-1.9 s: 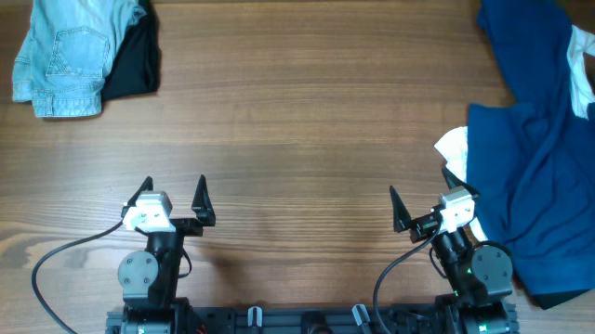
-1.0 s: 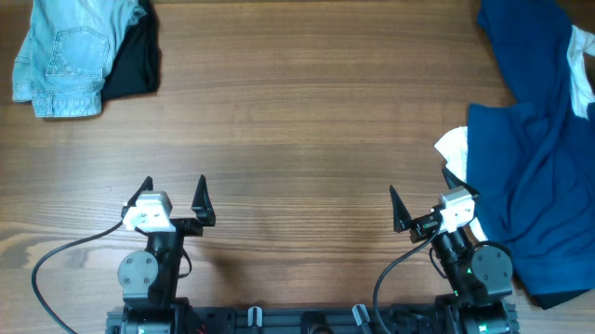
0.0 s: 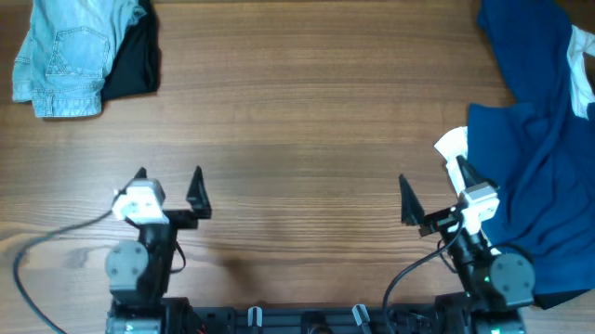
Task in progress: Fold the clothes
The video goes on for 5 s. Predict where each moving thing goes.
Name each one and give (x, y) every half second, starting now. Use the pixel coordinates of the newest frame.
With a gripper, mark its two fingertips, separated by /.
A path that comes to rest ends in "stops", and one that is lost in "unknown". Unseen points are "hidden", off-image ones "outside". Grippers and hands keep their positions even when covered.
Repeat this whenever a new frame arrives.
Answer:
dark blue t-shirt: (538, 158) (538, 158) (538, 158) (538, 158) (538, 158) (538, 158) (522, 132) (456, 126) (391, 136) (372, 149) (361, 157)
robot's left gripper: (145, 167)/(196, 165) (157, 125)/(206, 122) (191, 141)/(230, 136) (192, 137)/(231, 133) (192, 137)/(231, 133) (192, 137)/(231, 132) (184, 117)/(224, 109) (130, 122)/(172, 105) (92, 138)/(132, 113) (86, 138)/(126, 112) (139, 97)/(179, 85)
robot's right gripper: (402, 176)/(457, 159) (400, 122)/(455, 108) (405, 72)/(452, 74) (474, 85)/(510, 101) (472, 108)/(496, 118) (481, 116)/(482, 117) (452, 58)/(453, 58) (283, 87)/(284, 87) (199, 167)/(199, 167) (202, 211)/(204, 209) (299, 114)/(344, 106)

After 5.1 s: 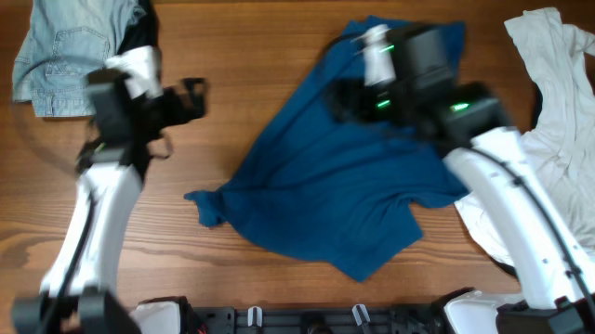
dark blue t-shirt: (359, 159) (359, 159) (359, 159) (353, 158) (324, 157) (296, 156) (296, 156) (299, 146) (351, 114) (363, 111) (363, 111)
robot's left gripper: (173, 87)/(214, 81) (265, 58)/(300, 76) (290, 81)/(314, 100) (286, 85)/(286, 85) (183, 130)/(183, 130) (150, 151)/(177, 141) (131, 79)/(172, 62) (150, 68)/(195, 55) (160, 72)/(203, 59) (193, 71)/(232, 61) (215, 74)/(249, 67)
robot's right gripper: (335, 92)/(382, 90) (402, 73)/(450, 78) (405, 74)/(448, 77) (409, 75)/(445, 77) (397, 84)/(427, 86) (385, 120)/(416, 125) (384, 148)/(410, 153) (403, 111)/(423, 118) (458, 75)/(478, 87) (459, 55)/(488, 71) (455, 48)/(485, 62)

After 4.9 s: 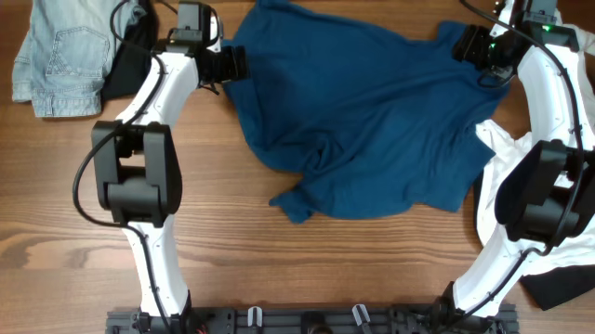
dark blue t-shirt: (363, 111) (363, 111) (363, 111) (345, 117) (327, 123) (309, 129) (311, 129) (311, 129) (311, 129) (316, 109) (322, 104)
robot's left gripper: (213, 73)/(248, 66) (227, 73)/(243, 68) (235, 71)/(235, 71) (183, 104)/(184, 104) (131, 152)/(131, 152) (114, 172)/(114, 172) (112, 182)/(153, 161) (147, 129)/(185, 112) (158, 122)/(196, 108) (158, 122)/(196, 107) (150, 119)/(189, 103)
robot's right gripper: (455, 48)/(485, 62) (455, 50)/(484, 64) (454, 52)/(484, 66) (446, 56)/(476, 70) (414, 75)/(444, 88) (396, 99)/(432, 108) (388, 113)/(428, 119) (384, 123)/(426, 128) (376, 110)/(414, 117) (402, 58)/(438, 70) (414, 54)/(453, 68)

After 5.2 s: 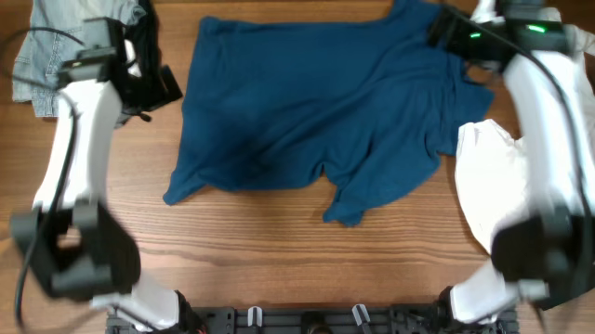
robot's left gripper: (135, 111)/(176, 92) (133, 157)/(175, 129) (168, 215)/(198, 190) (178, 197)/(190, 185) (183, 189)/(183, 189) (160, 192)/(193, 176) (168, 189)/(201, 184) (187, 193)/(187, 193) (186, 187)/(186, 187) (185, 184)/(185, 184) (185, 182)/(185, 182)
robot's right gripper: (432, 28)/(477, 46) (410, 111)/(456, 125) (356, 180)/(395, 187) (346, 178)/(384, 183) (349, 186)/(388, 191) (345, 186)/(384, 190) (344, 185)/(383, 188) (344, 184)/(383, 187) (343, 214)/(379, 218) (338, 209)/(369, 213) (365, 213)/(365, 213)

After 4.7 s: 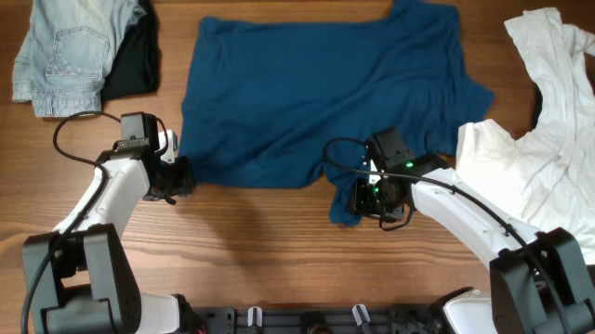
robot's left gripper: (185, 183)/(185, 183) (184, 181)/(184, 181) (180, 179)/(180, 179) (180, 179)/(180, 179) (180, 179)/(180, 179) (180, 179)/(180, 179) (172, 169)/(172, 169) (153, 147)/(153, 147) (150, 145)/(151, 145) stops
robot's right gripper: (347, 208)/(365, 212) (406, 228)/(406, 228) (411, 208)/(447, 229) (377, 214)/(406, 222) (364, 218)/(394, 223) (369, 224)/(392, 230) (385, 223)/(386, 223) (418, 202)/(419, 203) (413, 187)/(413, 187) (424, 186)/(425, 187) (441, 180)/(442, 181)

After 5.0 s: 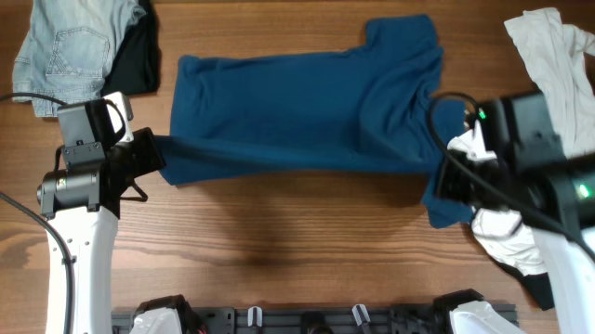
robot's left gripper: (147, 145)/(148, 145) (152, 137)/(152, 137) (164, 138)/(164, 138) (187, 136)/(189, 136) (163, 132)/(201, 123) (188, 141)/(188, 141) (191, 139)/(191, 139) (196, 139)/(196, 139) (217, 152)/(217, 152) (204, 150)/(204, 150) (184, 104)/(184, 104)
robot's right gripper: (441, 180)/(442, 181) (428, 138)/(429, 139) (422, 130)/(423, 130) (413, 131)/(429, 133) (414, 135)/(432, 139) (389, 138)/(405, 141) (380, 98)/(393, 102) (373, 97)/(390, 101) (372, 102)/(389, 106) (373, 108)/(390, 112) (373, 116)/(391, 120)

